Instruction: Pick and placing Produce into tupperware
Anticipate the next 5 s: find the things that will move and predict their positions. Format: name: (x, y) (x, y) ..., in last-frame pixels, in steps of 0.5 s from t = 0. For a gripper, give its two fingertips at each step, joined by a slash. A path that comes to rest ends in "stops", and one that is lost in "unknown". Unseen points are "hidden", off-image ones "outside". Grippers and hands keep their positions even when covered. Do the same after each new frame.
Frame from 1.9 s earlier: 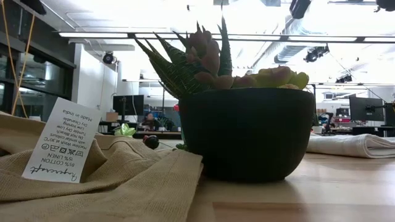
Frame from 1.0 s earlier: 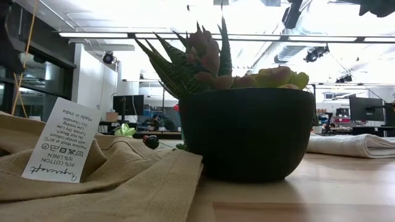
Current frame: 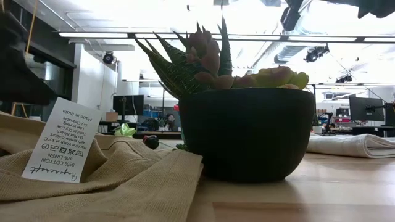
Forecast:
robot's left gripper: (51, 102)/(58, 97) (70, 113)/(80, 109) (66, 124)/(76, 123) (70, 121)/(78, 122) (67, 125)/(75, 127) (69, 134)/(78, 135) (69, 138)/(79, 140) (73, 135)/(84, 136) (72, 135)/(84, 136) (73, 135)/(85, 136) (82, 139)/(95, 142)

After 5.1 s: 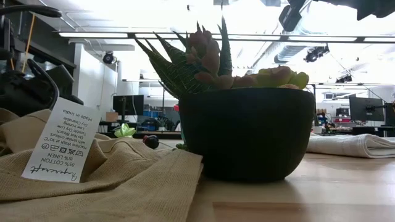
robot's left gripper: (82, 139)/(95, 141) (82, 141)/(94, 143) (85, 141)/(90, 142) (86, 140)/(92, 141) (87, 140)/(92, 140) (87, 140)/(93, 140) (87, 140)/(93, 140) (88, 140)/(93, 140) (89, 137)/(94, 138) (93, 132)/(98, 132) (107, 73)/(110, 71)

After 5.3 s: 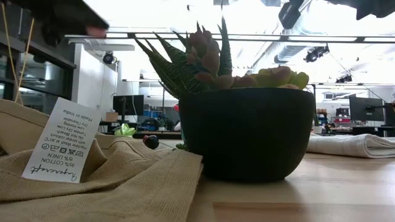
pinkish-red produce piece: (96, 30) hidden hidden (174, 4) hidden hidden hidden hidden hidden hidden hidden
robot's left gripper: (107, 36)/(108, 30) outside outside (183, 15)/(185, 9) (193, 49)/(195, 44) (195, 74)/(197, 70) (206, 87)/(208, 84) (201, 106)/(203, 104) (203, 109)/(204, 108) (211, 103)/(211, 102) (207, 108)/(207, 107)

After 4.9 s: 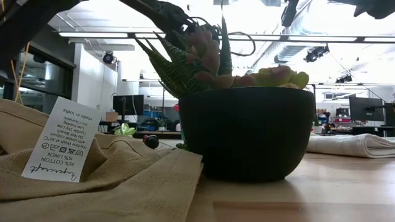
robot's left gripper: (209, 104)/(209, 103) (206, 111)/(207, 110) (207, 110)/(208, 109) (211, 72)/(214, 69) (186, 49)/(190, 46) (152, 33)/(157, 30) (149, 23)/(154, 18) (122, 29)/(127, 25) (108, 60)/(118, 56) (115, 83)/(126, 82) (113, 107)/(137, 106)

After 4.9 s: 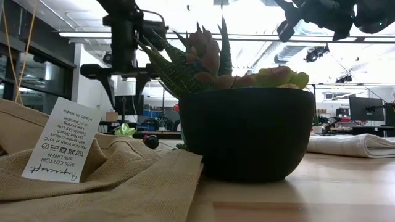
light green leafy vegetable: (125, 132) (125, 132) (125, 132) (125, 132) (125, 132) (125, 132) (129, 132) (131, 132) stops
robot's left gripper: (115, 105)/(136, 104) (115, 114)/(144, 113) (113, 123)/(141, 124) (114, 131)/(140, 132) (116, 131)/(137, 132) (109, 137)/(129, 139) (119, 139)/(138, 139) (119, 138)/(138, 139) (124, 138)/(142, 138) stops

